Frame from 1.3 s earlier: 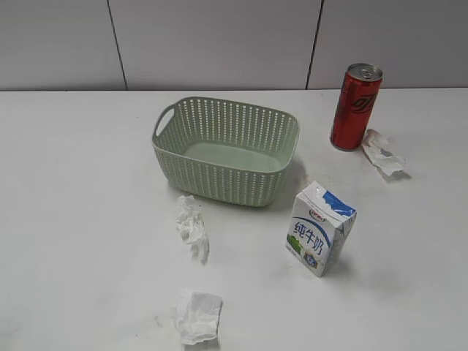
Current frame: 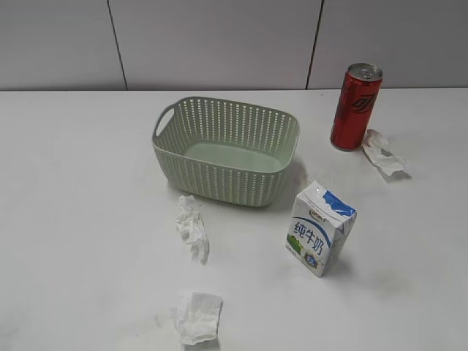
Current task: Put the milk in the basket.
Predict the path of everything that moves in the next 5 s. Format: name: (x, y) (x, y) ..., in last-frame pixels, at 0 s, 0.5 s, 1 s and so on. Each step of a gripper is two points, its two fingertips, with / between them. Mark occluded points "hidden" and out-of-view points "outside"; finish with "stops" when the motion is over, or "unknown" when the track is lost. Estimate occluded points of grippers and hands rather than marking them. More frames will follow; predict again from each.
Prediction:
white and blue milk carton: (320, 229) (320, 229) (320, 229) (320, 229) (320, 229) (320, 229) (322, 231) (322, 207) (309, 142) (268, 83) (255, 114)
robot's right gripper: outside outside (401, 173)/(445, 152) (336, 208)/(371, 182) (314, 235)/(345, 206) (304, 249)/(332, 222) (305, 244)/(328, 224) (318, 231)/(336, 215) (294, 134)/(314, 121) (255, 71)/(276, 61) (241, 141)/(258, 131)

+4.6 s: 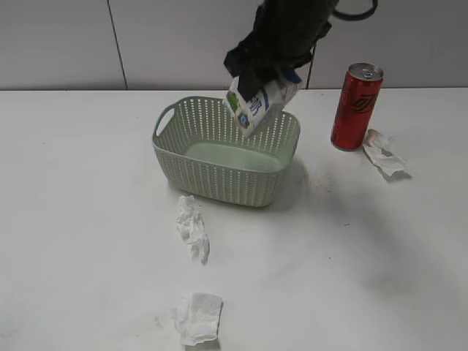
white and blue milk carton: (262, 96) (253, 121) (244, 143) (237, 145) stops
robot's right gripper: (249, 90)/(269, 80) (239, 150)/(256, 140) (230, 151)/(252, 137) (220, 128)/(251, 110) (270, 56)/(309, 42) (386, 71)/(430, 61) (456, 141)/outside outside outside outside outside

